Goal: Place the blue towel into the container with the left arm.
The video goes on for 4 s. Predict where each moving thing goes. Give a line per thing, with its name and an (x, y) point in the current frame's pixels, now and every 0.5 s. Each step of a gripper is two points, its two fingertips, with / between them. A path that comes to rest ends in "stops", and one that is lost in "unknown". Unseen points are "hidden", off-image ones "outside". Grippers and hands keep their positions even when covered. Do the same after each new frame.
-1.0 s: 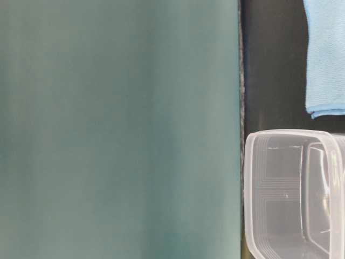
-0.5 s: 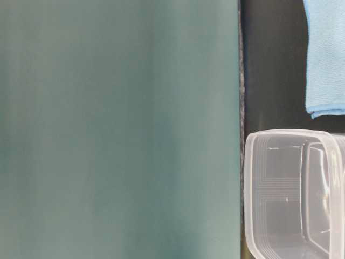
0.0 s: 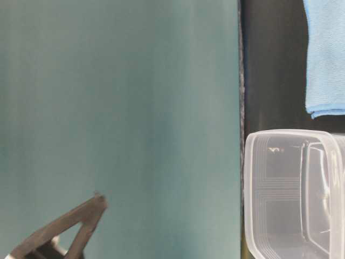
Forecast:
blue towel: (327, 57) (327, 57) (327, 57) (327, 57) (315, 53) (251, 68) (206, 156) (194, 192) (205, 194)
robot gripper: (105, 200)/(98, 194) (169, 117)/(165, 113) (284, 31)/(288, 38) (344, 24)/(344, 30) (323, 27)/(323, 30) (225, 46)/(226, 48) (185, 155)/(184, 156) (174, 201)/(173, 201) (182, 203)/(181, 204)

